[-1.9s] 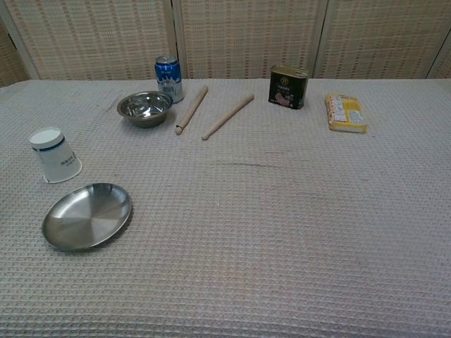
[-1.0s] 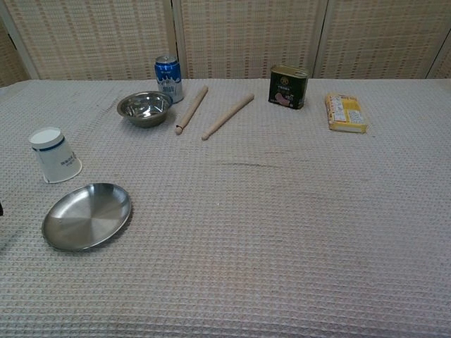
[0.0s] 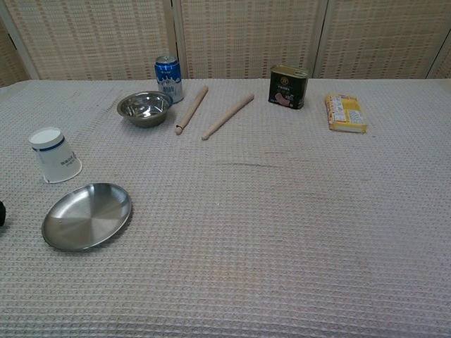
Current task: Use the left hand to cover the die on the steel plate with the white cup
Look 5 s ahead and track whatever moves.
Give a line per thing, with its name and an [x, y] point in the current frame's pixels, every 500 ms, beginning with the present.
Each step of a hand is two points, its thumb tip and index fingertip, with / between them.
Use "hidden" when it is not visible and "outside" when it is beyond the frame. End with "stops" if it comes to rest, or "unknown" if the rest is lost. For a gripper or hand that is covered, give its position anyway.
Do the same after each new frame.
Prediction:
white die: hidden hidden [29, 206] [66, 203] [103, 206] [116, 211] stops
left robot hand: [0, 231]/[1, 223] outside [22, 212]/[36, 201] [60, 209]/[74, 198] [69, 188]/[69, 180] [48, 165]/[20, 156] [41, 158]/[1, 146] [40, 156]/[1, 145] [39, 154]/[1, 144] [43, 154]/[4, 144] [44, 148]/[2, 140]

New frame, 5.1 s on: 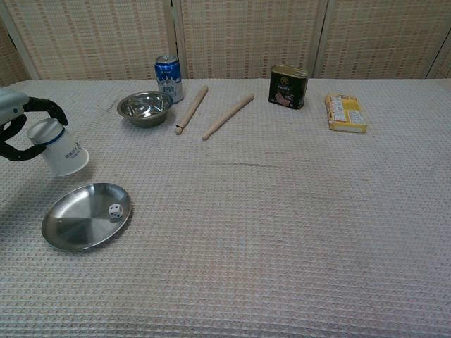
white paper cup: [58, 148] [82, 180] [93, 198] [74, 197] [74, 196] [75, 191] [43, 182] [50, 201] [39, 183] [40, 181] [31, 175]
round steel plate: [87, 217] [87, 217] [87, 217] [80, 214] [73, 212] [72, 212] [57, 199] [56, 206] [48, 200] stops
left robot hand: [44, 147]/[1, 139] [62, 179]/[12, 170] [73, 198]/[24, 187] [57, 197]/[7, 184] [55, 194]/[2, 181] [56, 191]/[6, 176] [29, 182]/[0, 164] [35, 201]/[0, 183] [26, 184]/[0, 164] stops

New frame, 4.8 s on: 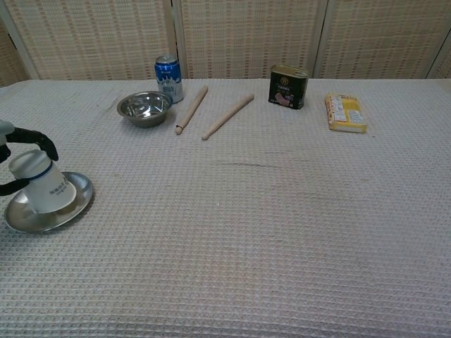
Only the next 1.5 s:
white paper cup: [43, 182] [13, 164] [1, 169] [3, 179]
left robot hand: [27, 182]/[0, 162] outside [0, 176]/[1, 151] [0, 165]/[4, 133]

